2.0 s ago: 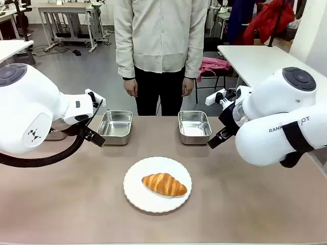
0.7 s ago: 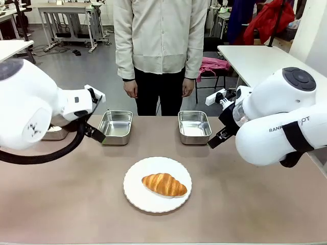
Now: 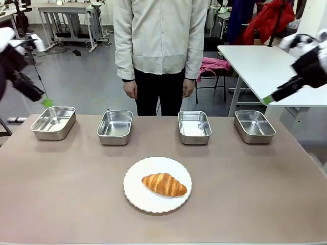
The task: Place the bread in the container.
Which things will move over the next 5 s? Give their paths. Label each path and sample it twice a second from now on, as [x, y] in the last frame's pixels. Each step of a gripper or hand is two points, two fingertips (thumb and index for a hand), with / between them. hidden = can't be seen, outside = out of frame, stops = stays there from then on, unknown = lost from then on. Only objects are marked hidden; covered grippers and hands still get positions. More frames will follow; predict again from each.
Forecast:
robot's left gripper: [48, 107]/[42, 95] [21, 112]/[21, 96] [18, 104]/[17, 90] outside outside stops
robot's right gripper: [280, 92]/[266, 102] [293, 91]/[283, 102] [294, 89]/[282, 100] [302, 70]/[290, 77] [308, 61]/[295, 67] stops

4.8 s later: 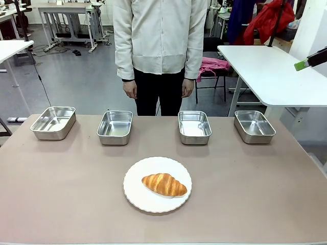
hand on the left: [135, 96]/[135, 99] [136, 96]/[136, 99] [136, 96]/[136, 99] [136, 96]/[136, 99] [136, 96]/[136, 99] [135, 96]/[135, 99] [135, 96]/[135, 99] [135, 96]/[135, 99] [131, 98]/[128, 103] [125, 105]/[120, 111] [126, 107]/[120, 111]
hand on the right: [183, 95]/[182, 97] [183, 95]/[182, 97] [183, 95]/[182, 97] [182, 94]/[182, 96] [182, 94]/[181, 97] [181, 95]/[181, 97] [182, 95]/[181, 97] [182, 95]/[181, 97] [183, 94]/[183, 97] [189, 92]/[188, 95] [201, 94]/[199, 96]

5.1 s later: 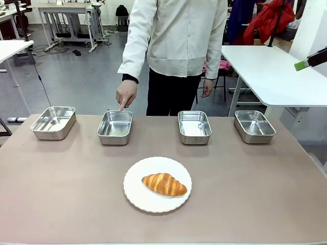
hand on the right: [204, 94]/[202, 97] [204, 97]/[202, 100] [204, 96]/[202, 99] [184, 95]/[183, 97] [183, 93]/[181, 95] stops
robot's left gripper: outside outside outside [16, 64]/[19, 54] [81, 130]/[94, 111] [115, 158]/[126, 135] [114, 160]/[126, 136] [127, 163]/[138, 141] [152, 174]/[162, 152] [159, 192]/[168, 169] [162, 198]/[171, 175]

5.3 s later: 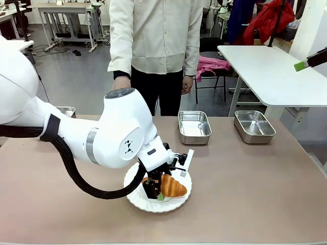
croissant: [165, 185] [165, 187] [166, 187] [165, 182] [149, 164] [130, 144] [112, 124] [106, 117] [111, 118] [116, 121] [117, 128]
robot's left gripper: [162, 201]/[171, 178] [161, 202]/[169, 184] [163, 198]/[168, 186] [164, 194]/[168, 184] [133, 149]/[133, 141] [109, 125]/[103, 119] [112, 127]/[107, 122] [111, 123]/[103, 119] [117, 124]/[108, 121] [127, 124]/[109, 119] [126, 124]/[108, 119]

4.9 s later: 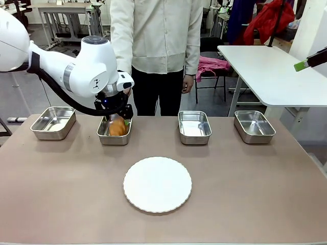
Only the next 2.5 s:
hand on the left: [125, 104]/[121, 111] [125, 104]/[121, 111] [125, 104]/[121, 111] [127, 100]/[125, 107] [130, 97]/[129, 103] [131, 95]/[131, 100]
hand on the right: [184, 90]/[182, 93] [184, 90]/[182, 93] [184, 91]/[182, 93] [181, 93]/[180, 96] [178, 95]/[178, 98] [177, 96]/[176, 100]
robot's left gripper: [127, 124]/[109, 120] [126, 124]/[107, 119] [127, 124]/[108, 119] [118, 119]/[98, 114] [100, 121]/[76, 117] [92, 133]/[67, 130]

